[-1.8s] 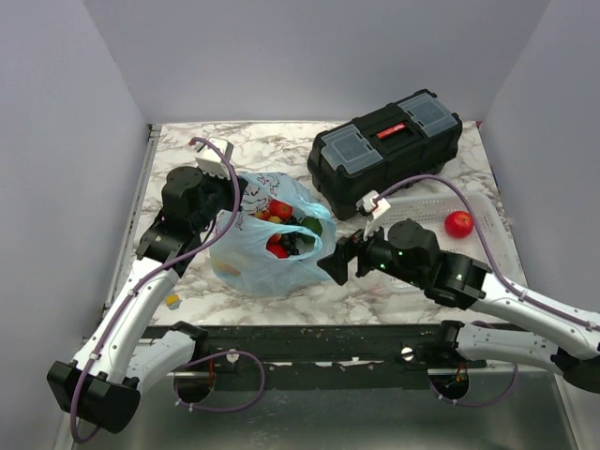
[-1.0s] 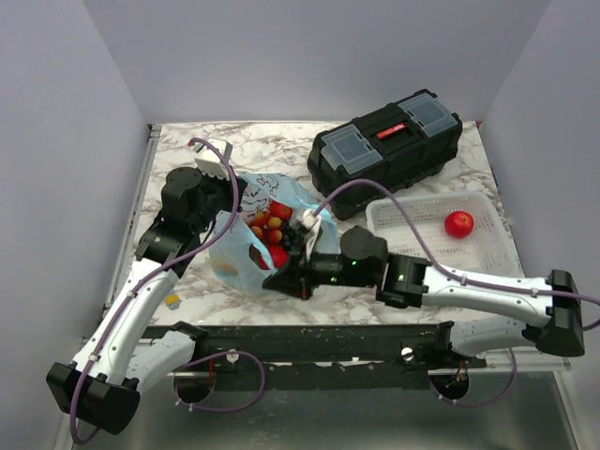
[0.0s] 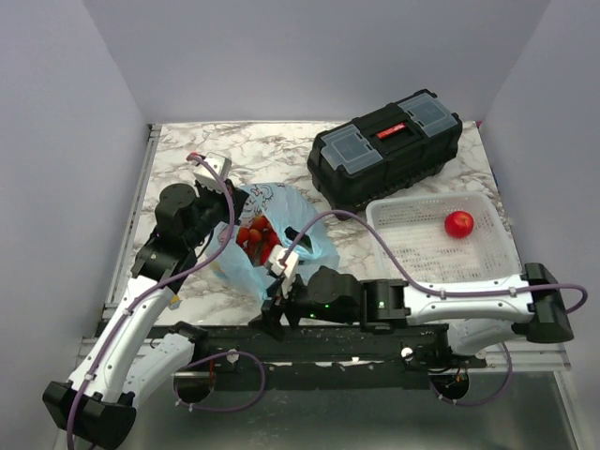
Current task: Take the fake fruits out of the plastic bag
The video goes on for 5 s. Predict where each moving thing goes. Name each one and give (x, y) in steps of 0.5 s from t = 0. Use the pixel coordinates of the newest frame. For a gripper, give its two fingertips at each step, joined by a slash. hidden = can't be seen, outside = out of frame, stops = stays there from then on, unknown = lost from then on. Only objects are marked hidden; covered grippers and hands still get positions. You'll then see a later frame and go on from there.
light blue plastic bag: (275, 242) (273, 248) (273, 252) (273, 259) (271, 258) (270, 257) (272, 262) (273, 264) (274, 259) (279, 252) (280, 251)
green fake avocado: (300, 239) hidden (301, 250) (294, 252) hidden hidden (301, 238) (297, 238) hidden hidden hidden
yellow fake fruit: (223, 269) hidden hidden hidden (236, 271) (238, 272) (242, 274) (245, 275) hidden hidden hidden
robot's left gripper: (247, 189)/(248, 189) (245, 190)/(245, 190) (248, 191)/(249, 192) (240, 196)/(241, 196) (225, 210)/(254, 217) (215, 250)/(247, 250) (240, 280)/(244, 280) (249, 283)/(249, 283) (251, 272)/(251, 272) (254, 264)/(254, 264) (246, 270)/(246, 270)
robot's right gripper: (249, 322)/(263, 294) (273, 301)/(283, 283) (268, 266)/(269, 266) (239, 315)/(245, 305) (248, 301)/(264, 282) (247, 296)/(265, 278) (266, 267)/(288, 254) (286, 274)/(304, 263) (244, 283)/(262, 267) (250, 273)/(266, 265) (258, 279)/(281, 263)

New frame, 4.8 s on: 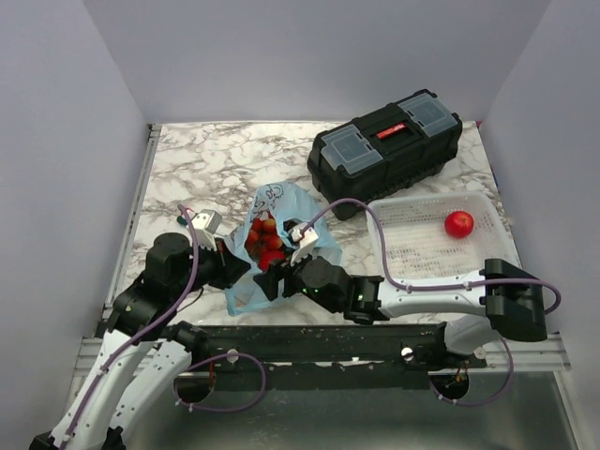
light blue plastic bag: (281, 248) (278, 254) (276, 259) (277, 259) (277, 259) (275, 259) (270, 259) (266, 263) (267, 270) (267, 270) (270, 264)
red fake apple: (272, 262) (272, 264) (272, 266) (270, 263) (269, 261) (269, 256) (272, 252) (266, 261) (244, 284) (241, 293) (249, 305)
red-orange fake berry cluster: (263, 236) (262, 242) (260, 249) hidden hidden hidden (264, 235) (262, 235) (257, 245) (257, 247) (263, 245)
robot's left gripper: (249, 264)/(250, 264) (244, 273)/(244, 273) (239, 276)/(240, 276) (237, 279)/(237, 279) (242, 281)/(243, 281) (240, 279)/(240, 279) (238, 277)/(238, 277) (237, 277)/(237, 277) (232, 274)/(233, 274) (229, 276)/(229, 276) (231, 233)/(231, 233)
robot's right gripper: (256, 274)/(277, 262) (252, 288)/(271, 265) (263, 260)/(288, 247) (258, 264)/(286, 250) (261, 266)/(283, 254) (260, 264)/(281, 250) (265, 256)/(284, 239) (267, 263)/(280, 242) (243, 289)/(248, 273) (238, 289)/(232, 288) (258, 305)/(246, 304)

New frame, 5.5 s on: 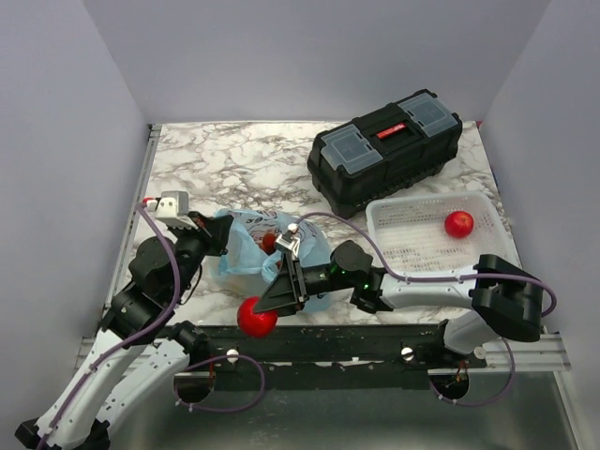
light blue plastic bag: (273, 259) (270, 244) (250, 226) (244, 227) (251, 250) (260, 262) stops
red fake apple: (257, 317) (273, 331) (279, 332) (311, 286) (377, 224) (397, 234) (396, 242) stops
green fake avocado: hidden hidden hidden hidden (270, 254) (284, 251) (287, 244) (284, 248) (282, 250) (278, 250) (286, 248)
dark fake grape bunch: hidden hidden hidden (252, 246) (258, 257) (265, 261) (267, 259) (266, 260) (266, 260) hidden (268, 255)
red-orange fake berry cluster: (269, 243) (269, 237) (251, 229) (243, 232) (240, 236) hidden (247, 241) (245, 244) (245, 245) (244, 245) (246, 239)
yellow fake fruit: hidden (234, 269) (221, 252) hidden hidden hidden hidden hidden hidden hidden hidden
robot's left gripper: (229, 214)/(230, 214) (218, 190)/(218, 190) (190, 159)/(190, 159) (202, 185)/(203, 185) (246, 237)/(247, 237) (251, 257)/(251, 258) (243, 269)/(243, 269) (244, 269)/(245, 269) (240, 267)/(240, 267) stops
robot's right gripper: (253, 312)/(254, 318) (268, 326)/(270, 331) (273, 334)/(275, 337) (287, 273)/(299, 271) (384, 209)/(407, 219) (387, 233)/(410, 241) (384, 235)/(412, 243) (368, 209)/(398, 213) (296, 251)/(311, 221) (263, 285)/(278, 246) (278, 230)/(282, 226)

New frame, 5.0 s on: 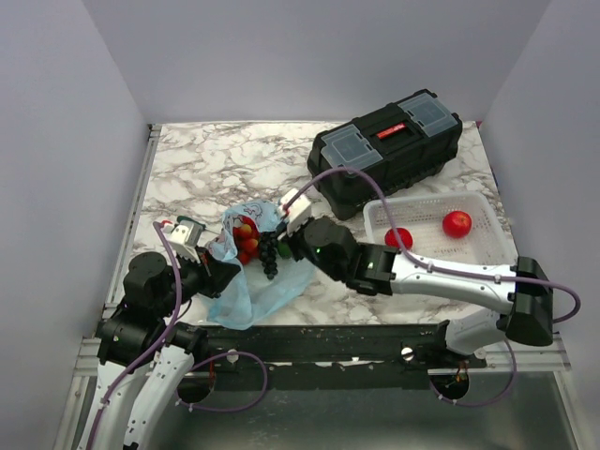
light blue plastic bag: (261, 264) (273, 245) (273, 249) (275, 249) (275, 249) (277, 252) stops
green fake avocado: (286, 247) (290, 235) (292, 236) (292, 236) (292, 236) (292, 236) (292, 236) hidden hidden hidden hidden
dark fake grape bunch: (268, 255) (270, 242) (272, 243) stops
robot's right gripper: (279, 228)/(282, 225) (325, 184)/(325, 184) (319, 205)/(334, 204) (339, 211)/(365, 201) (294, 243)/(312, 220) (275, 249)/(285, 241) (290, 262)/(300, 255) (290, 255)/(305, 247) (278, 240)/(299, 233) (276, 238)/(302, 230) (282, 238)/(308, 230)

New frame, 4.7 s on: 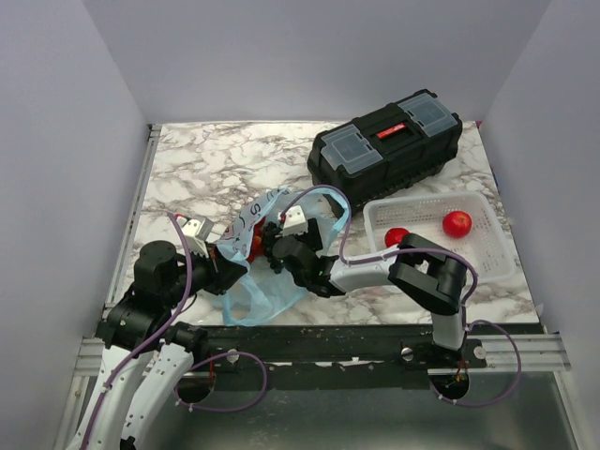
green fake avocado: hidden hidden hidden hidden (297, 223) (347, 206) (398, 189) (426, 187) hidden hidden hidden
robot's right gripper: (279, 236)/(306, 228) (284, 239)/(307, 232) (280, 234)/(298, 227) (270, 257)/(283, 246) (291, 232)/(304, 218) (349, 193)/(369, 187) (388, 185)/(410, 189) (419, 210)/(434, 223) (415, 233)/(425, 248) (411, 227)/(421, 242) (412, 218)/(426, 238)

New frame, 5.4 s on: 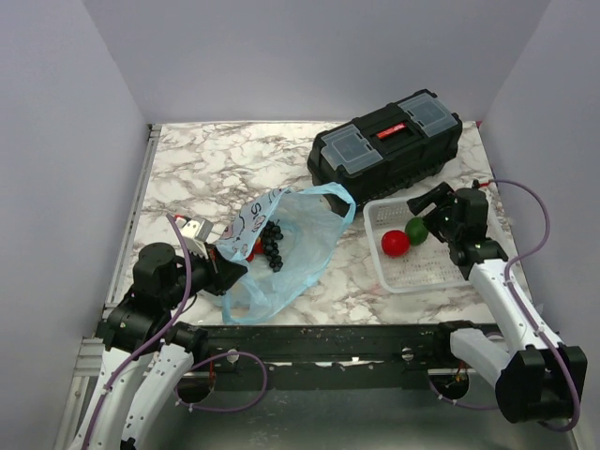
dark fake grape bunch: (272, 247) (272, 247) (272, 247) (272, 247) (272, 247) (269, 247) (266, 246) (269, 239) (278, 233) (288, 228) (293, 203)
robot's right gripper: (410, 202)/(427, 219) (353, 189)/(371, 195) (335, 176)/(361, 171) (270, 240)/(294, 226) (265, 251)/(290, 238) (257, 248)/(284, 235) (252, 249)/(275, 238) (262, 242)/(269, 239) (273, 243)/(279, 239) (284, 236)/(290, 233) (306, 205)/(312, 202)

